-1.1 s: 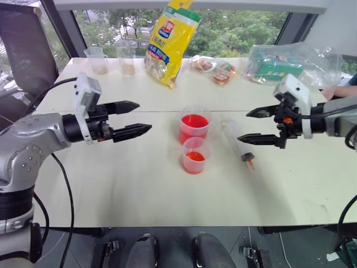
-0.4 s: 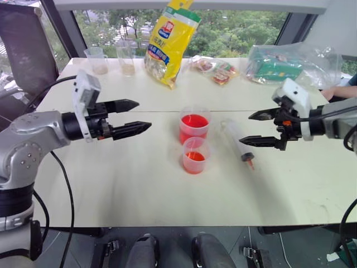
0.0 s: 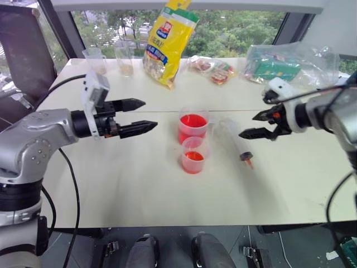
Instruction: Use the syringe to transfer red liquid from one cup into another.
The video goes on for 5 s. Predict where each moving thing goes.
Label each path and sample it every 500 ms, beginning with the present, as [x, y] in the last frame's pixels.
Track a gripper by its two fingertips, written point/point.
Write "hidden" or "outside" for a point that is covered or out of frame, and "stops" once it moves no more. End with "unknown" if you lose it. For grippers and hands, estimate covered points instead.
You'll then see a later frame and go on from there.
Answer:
large clear plastic syringe: [239, 142] [239, 142] [239, 140] [233, 117] [204, 67] [195, 93] [191, 100] [191, 102] [192, 100] [193, 97] [193, 94]
left gripper: [146, 103]/[158, 123] [153, 102]/[165, 122] [154, 99]/[166, 120] [152, 92]/[165, 113] [162, 77]/[174, 99] [173, 67]/[186, 89] [189, 71]/[202, 91] [194, 81]/[198, 85] [195, 79]/[199, 82] [196, 72]/[200, 76] [196, 67]/[201, 72]
right gripper: [238, 135]/[252, 119] [233, 133]/[245, 124] [227, 137]/[237, 127] [219, 114]/[230, 105] [191, 65]/[206, 59] [184, 91]/[198, 86] [181, 99]/[195, 93] [179, 101]/[194, 94] [181, 101]/[195, 94] [181, 100]/[196, 93] [181, 98]/[196, 91]

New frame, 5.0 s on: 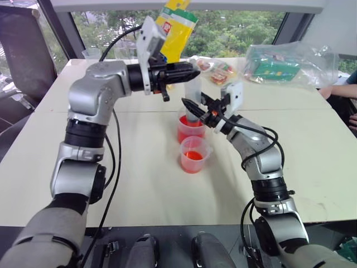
large clear plastic syringe: [193, 94] [194, 87] [201, 82] [194, 114] [194, 117] [193, 118] [191, 119] [192, 114] [196, 103] [225, 98] [240, 133]
left gripper: [196, 67]/[201, 72] [175, 79]/[185, 100] [159, 69]/[171, 90] [171, 68]/[183, 89] [184, 68]/[194, 88] [187, 74]/[195, 87] [191, 81]/[196, 87] [183, 84]/[188, 92] [160, 85]/[169, 104] [157, 97]/[168, 118] [158, 104]/[169, 125]
right gripper: [181, 98]/[196, 91] [182, 90]/[197, 83] [186, 90]/[204, 80] [182, 120]/[197, 110] [181, 122]/[197, 111] [179, 121]/[195, 110] [178, 120]/[194, 109] [179, 116]/[194, 105] [182, 104]/[198, 94] [212, 95]/[225, 87] [226, 131]/[238, 121]

